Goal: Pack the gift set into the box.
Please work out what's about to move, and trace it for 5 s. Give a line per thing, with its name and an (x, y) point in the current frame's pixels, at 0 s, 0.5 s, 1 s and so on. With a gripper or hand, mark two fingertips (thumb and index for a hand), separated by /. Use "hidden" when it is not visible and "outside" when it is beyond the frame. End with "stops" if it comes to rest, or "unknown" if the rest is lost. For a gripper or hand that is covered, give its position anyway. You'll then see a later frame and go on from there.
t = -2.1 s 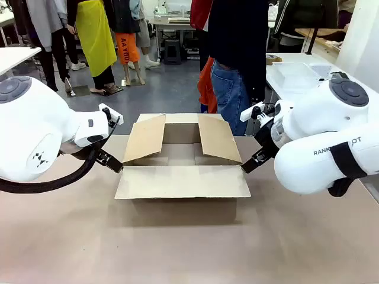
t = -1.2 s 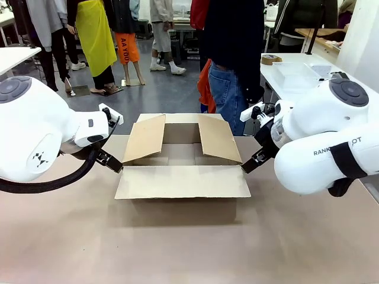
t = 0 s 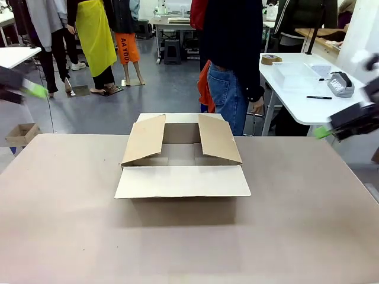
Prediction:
hand on the left: (261, 112)/(256, 115) (318, 73)/(313, 80) (332, 89)/(336, 96) outside outside outside outside outside outside outside outside
robot's left gripper: (47, 97)/(28, 102) outside outside outside (111, 130)/(91, 136) (115, 131)/(95, 137) (145, 128)/(119, 128) (170, 131)/(143, 127) (171, 133)/(145, 127) (166, 136)/(141, 130) (154, 128)/(127, 121)
robot's right gripper: (334, 138)/(314, 136) outside outside (369, 137)/(365, 113) (235, 141)/(210, 136) (230, 145)/(204, 147) (241, 143)/(219, 142) (238, 142)/(215, 143) stops

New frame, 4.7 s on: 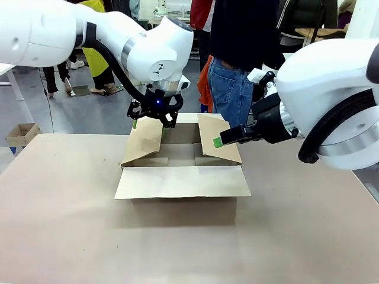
robot's left gripper: (163, 135)/(137, 128) (144, 120)/(116, 114) (118, 120)/(88, 119) (100, 133)/(77, 140) stops
robot's right gripper: (239, 142)/(216, 143) (239, 142)/(216, 143) (239, 142)/(216, 143) (239, 142)/(216, 143) (235, 140)/(211, 144) (239, 116)/(208, 125) (227, 112)/(199, 125) (204, 129)/(181, 142) (217, 127)/(194, 140) (238, 112)/(215, 126) (261, 108)/(235, 121)

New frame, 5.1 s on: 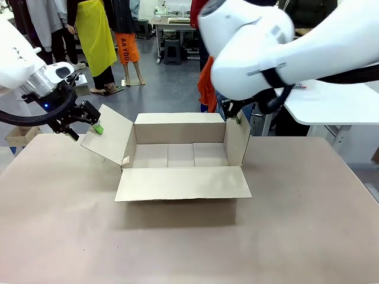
white plastic basket: (296, 76) hidden hidden (277, 72) (266, 83) (262, 82) (227, 93) (192, 104) (184, 111) (183, 118) (183, 125)
gray zippered pencil case: hidden hidden hidden hidden (262, 78) (256, 77) (224, 86) (191, 95) (184, 103) (183, 110) (183, 117)
black pen: hidden hidden hidden hidden hidden hidden hidden (153, 108) (152, 114) (151, 121) (149, 128)
white rectangular case: hidden hidden hidden hidden hidden hidden hidden (204, 104) (204, 111) (203, 119) (202, 127)
hand on the left: outside outside (261, 54)/(261, 62) (258, 62)/(255, 69) (236, 75)/(239, 86) (229, 74)/(230, 85) (191, 84)/(189, 91) (154, 93)/(147, 97) (142, 98)/(136, 102) (137, 101)/(133, 106) (133, 104)/(129, 111)
hand on the right: outside outside outside outside outside outside outside (223, 85)/(232, 97) (228, 88)/(236, 100) (233, 92)/(242, 104) (239, 96)/(247, 107)
robot's left gripper: (100, 133)/(77, 139) (100, 133)/(77, 139) (100, 133)/(77, 139) (100, 133)/(77, 139) (100, 133)/(77, 139) (100, 133)/(77, 139) (100, 133)/(77, 139) (100, 133)/(77, 139) (100, 133)/(77, 139) (100, 133)/(77, 139) (93, 120)/(72, 130)
robot's right gripper: (266, 110)/(239, 121) (284, 136)/(256, 138) (280, 130)/(252, 134) (281, 131)/(252, 135) (281, 131)/(252, 135) (281, 131)/(252, 135) (281, 131)/(252, 135) (281, 131)/(252, 135) (281, 131)/(252, 135) (281, 131)/(252, 135) (279, 125)/(251, 125)

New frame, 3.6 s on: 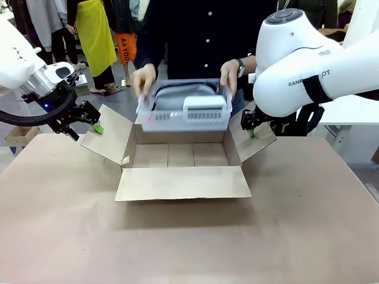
white plastic basket: (185, 106) (184, 113) (183, 119) (182, 126) (182, 133) (181, 139) (180, 146) (179, 153) stops
gray zippered pencil case: (185, 97) (184, 104) (183, 112) (182, 119) (182, 126) (181, 133) (180, 141) (179, 148) stops
black pen: (153, 108) (152, 115) (150, 122) (149, 129) (148, 137) (147, 144) (146, 151) (144, 159) hidden hidden hidden
white rectangular case: (204, 104) (204, 112) (203, 120) (202, 128) (201, 137) (201, 145) (200, 153) (199, 161) stops
hand on the left: (146, 95)/(139, 98) (141, 98)/(135, 103) (136, 102)/(132, 107) (132, 105)/(129, 112) (127, 108)/(125, 116) (122, 111)/(122, 121) (117, 114)/(119, 126) (112, 117)/(115, 130) (141, 133)/(127, 146) (142, 134)/(125, 146) (117, 147)/(121, 166)
hand on the right: (223, 85)/(232, 97) (229, 89)/(237, 101) (234, 93)/(243, 104) (240, 97)/(248, 108) (246, 101)/(253, 112) (251, 105)/(259, 116) (257, 109)/(264, 119) (262, 112)/(269, 123) (211, 117)/(208, 133) (216, 124)/(223, 128) (213, 125)/(234, 136)
robot's left gripper: (100, 133)/(77, 139) (100, 133)/(77, 139) (100, 133)/(77, 139) (83, 111)/(65, 124) outside/(8, 111) stops
robot's right gripper: (281, 131)/(252, 135) (281, 131)/(252, 135) (281, 131)/(252, 135) (281, 120)/(252, 117) (281, 119)/(253, 115) (281, 118)/(253, 114) (292, 122)/(268, 110) (340, 129)/(337, 100) (328, 132)/(318, 106) (332, 132)/(323, 106) (332, 132)/(323, 106)

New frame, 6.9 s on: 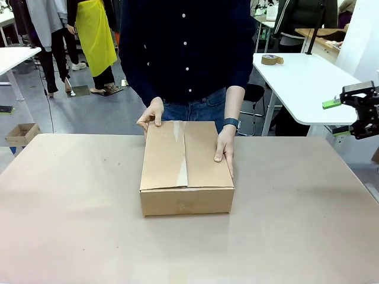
hand on the left: (158, 125)/(141, 123) (158, 125)/(144, 134) (159, 125)/(145, 140) (159, 125)/(145, 140) (159, 125)/(145, 140) (159, 125)/(145, 140) (159, 125)/(145, 140) (158, 124)/(146, 138) (153, 121)/(148, 127) outside outside
hand on the right: (217, 160)/(232, 176) (211, 139)/(224, 153) (208, 125)/(220, 139) (208, 125)/(220, 139) (208, 125)/(220, 139) (208, 125)/(220, 139) (208, 125)/(220, 139) (210, 124)/(220, 136) (218, 120)/(223, 125) (231, 111)/(236, 115) (251, 79)/(260, 79)
robot's left gripper: outside/(10, 109) (35, 85)/(47, 109) (120, 115)/(123, 111) (123, 114)/(127, 110) (151, 152)/(158, 132) (157, 166)/(163, 147) stops
robot's right gripper: (332, 132)/(323, 106) (302, 121)/(290, 102) (229, 115)/(220, 118) (216, 117)/(212, 126) (194, 123)/(198, 141) (197, 140)/(201, 156) (203, 142)/(206, 156) stops

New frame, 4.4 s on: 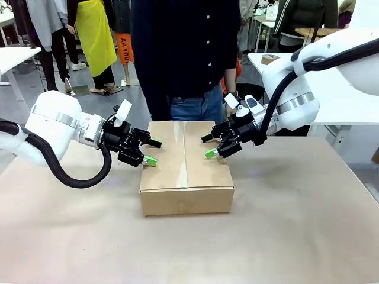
brown tape roll: (270, 60) (270, 60) (270, 60) (243, 69) (209, 82) (195, 87) (189, 95) (185, 101) (183, 105) stops
hand on the left: outside outside (227, 108)/(222, 111) (217, 95)/(214, 99) (205, 81)/(203, 86) (187, 71)/(184, 78) (192, 151)/(183, 156) (192, 188)/(184, 192) (193, 202)/(187, 208) (209, 189)/(193, 207) (208, 166)/(196, 193)
hand on the right: (227, 117)/(231, 122) (247, 86)/(255, 86) (263, 61)/(276, 57) (238, 67)/(250, 68) (205, 75)/(216, 81) (196, 73)/(202, 85) (187, 84)/(194, 95) (184, 94)/(192, 103) (181, 100)/(190, 108) stops

